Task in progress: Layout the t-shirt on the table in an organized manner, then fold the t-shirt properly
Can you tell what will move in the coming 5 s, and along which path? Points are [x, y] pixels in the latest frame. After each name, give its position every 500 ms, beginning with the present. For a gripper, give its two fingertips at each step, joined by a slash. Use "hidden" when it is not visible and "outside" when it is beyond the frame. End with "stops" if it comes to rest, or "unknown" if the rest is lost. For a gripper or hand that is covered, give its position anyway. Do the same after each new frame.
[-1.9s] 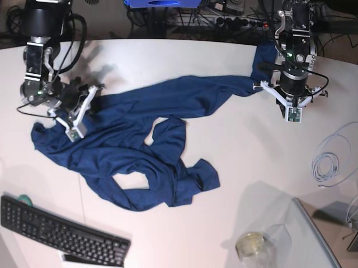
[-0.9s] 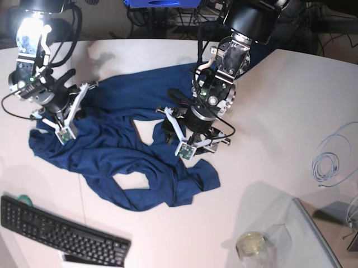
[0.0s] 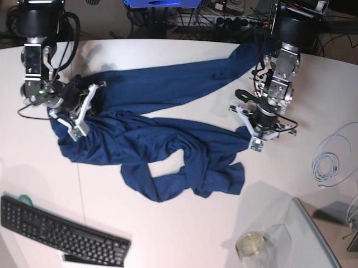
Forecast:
blue long-sleeved t-shirt: [157, 127] [157, 123] [156, 120] [154, 121] [152, 123] [150, 124] stops
robot's left gripper: [251, 139]/[250, 139] [268, 140]/[267, 140] [267, 125]/[266, 124] [279, 130]/[252, 122] [263, 106]/[263, 106] [265, 95]/[265, 95] [285, 84]/[254, 87] [270, 93]/[249, 104] [250, 106]/[239, 111] [255, 104]/[255, 104] [259, 103]/[259, 104]
robot's right gripper: [98, 112]/[98, 113] [77, 106]/[76, 107] [83, 105]/[68, 113] [86, 149]/[65, 158] [83, 156]/[81, 156] [66, 188]/[65, 188] [72, 162]/[42, 170] [45, 129]/[20, 123] [61, 87]/[37, 93] [128, 59]/[110, 83] [150, 46]/[137, 70]

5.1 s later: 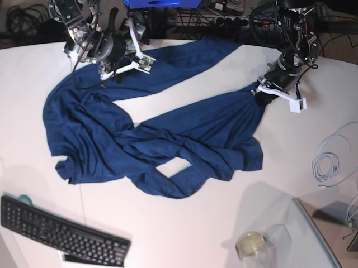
blue long-sleeved t-shirt: [148, 124] [150, 130] [162, 135] [170, 135] [176, 133] [178, 131] [172, 127] [169, 123] [171, 121] stops
robot's left gripper: [259, 103]/[259, 104] [260, 102]/[259, 102] [262, 100]/[261, 100] [278, 94]/[277, 94] [277, 94]/[277, 95] [280, 95]/[279, 95] [285, 102]/[284, 102] [300, 106]/[299, 106] [329, 96]/[308, 106] [286, 130]/[267, 137] [256, 141]/[238, 148]
robot's right gripper: [150, 47]/[138, 70] [144, 80]/[144, 81] [127, 166]/[127, 166] [122, 185]/[121, 185] [88, 128]/[63, 138] [76, 124]/[75, 124] [39, 117]/[39, 117] [30, 109]/[30, 109] [32, 106]/[32, 106] stops

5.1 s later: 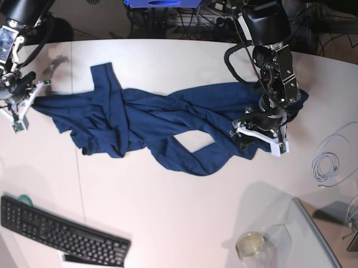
blue long-sleeved t-shirt: [172, 119] [172, 119] [190, 137] [187, 141] [177, 133] [166, 128] [166, 126] [166, 125] [166, 125] [168, 126] [179, 140]
robot's left gripper: [257, 141]/[239, 148] [258, 146]/[257, 147] [248, 212]/[247, 213] [247, 227]/[246, 227] [261, 168]/[260, 168] [271, 112]/[270, 112] [267, 109]/[265, 109] [265, 109]/[264, 109] [264, 107]/[263, 107] [264, 121]/[263, 122] [237, 203]/[236, 203]
robot's right gripper: [32, 106]/[31, 107] [32, 107]/[31, 107] [30, 131]/[29, 131] [23, 133]/[23, 133] [37, 123]/[37, 123] [34, 106]/[33, 106] [34, 102]/[18, 101] [45, 126]/[26, 119] [61, 118]/[41, 114] [47, 114]/[46, 114] [41, 180]/[40, 180]

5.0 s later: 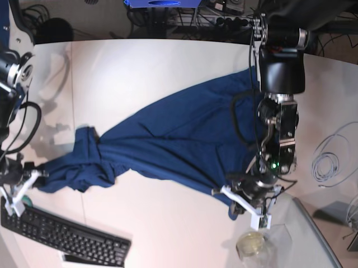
blue long-sleeved t-shirt: [179, 140] [131, 234] [129, 200] [126, 166] [124, 149] [125, 147] [124, 147] [124, 146] [123, 145] [126, 142] [135, 130]
robot's left gripper: [237, 203]/[236, 203] outside [229, 187]/[228, 187] [237, 115]/[236, 115] [236, 108]/[235, 107] [258, 95]/[242, 95] [227, 138]/[227, 138] [228, 107]/[228, 107] [230, 106]/[230, 106] [222, 123]/[222, 123] [252, 110]/[252, 110]
robot's right gripper: [41, 180]/[40, 180] outside [1, 158]/outside [25, 111]/[23, 111] [28, 95]/[18, 94] [12, 98]/outside [8, 122]/[4, 121] [17, 108]/[17, 108] [4, 118]/[3, 117] [20, 107]/[19, 107] [21, 96]/[20, 96]

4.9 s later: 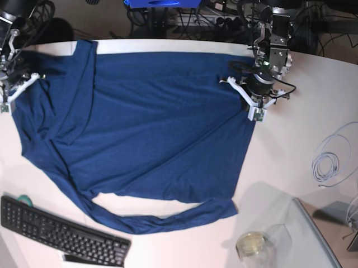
blue long-sleeved t-shirt: [135, 131] [135, 126] [136, 126] [138, 126] [138, 126] [139, 126] [135, 144] [133, 159] stops
robot's left gripper: [244, 108]/[244, 108] [245, 133]/[245, 133] [252, 118]/[252, 118] [261, 126]/[261, 126] [261, 120]/[261, 120] [260, 100]/[260, 100] [254, 117]/[254, 116] [240, 157]/[240, 157] [303, 120]/[302, 120] [322, 98]/[322, 98] [315, 104]/[315, 104]
robot's right gripper: [25, 94]/[24, 94] [20, 154]/[20, 154] [29, 166]/[28, 166] [30, 171]/[29, 171] [16, 160]/[16, 160] [18, 127]/[17, 127] [35, 117]/[34, 117] [31, 169]/[30, 169] [83, 146]/[59, 150] [85, 132]/[81, 132] [90, 97]/[90, 97]

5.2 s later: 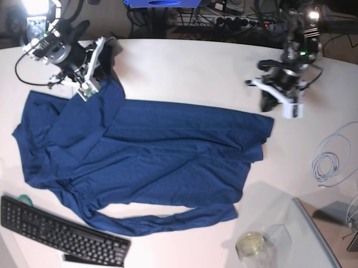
blue long-sleeved t-shirt: [133, 159] [133, 159] [133, 159] [136, 156] [144, 152] [143, 150] [142, 147] [141, 145] [140, 143] stops
robot's left gripper: [267, 109]/[267, 109] [173, 137]/[173, 137] [109, 98]/[109, 98] [175, 72]/[175, 72] [242, 92]/[242, 92] [230, 81]/[230, 81] [216, 82]/[216, 82] [235, 74]/[234, 74] [230, 96]/[230, 95] [289, 96]/[289, 96] [306, 90]/[306, 90]
robot's right gripper: [104, 81]/[103, 81] [134, 78]/[128, 84] [48, 97]/[26, 99] [41, 106]/[20, 106] [61, 123]/[40, 125] [49, 102]/[37, 103] [55, 114]/[45, 115] [40, 99]/[40, 99] [31, 117]/[31, 117] [105, 119]/[82, 132] [98, 119]/[97, 119]

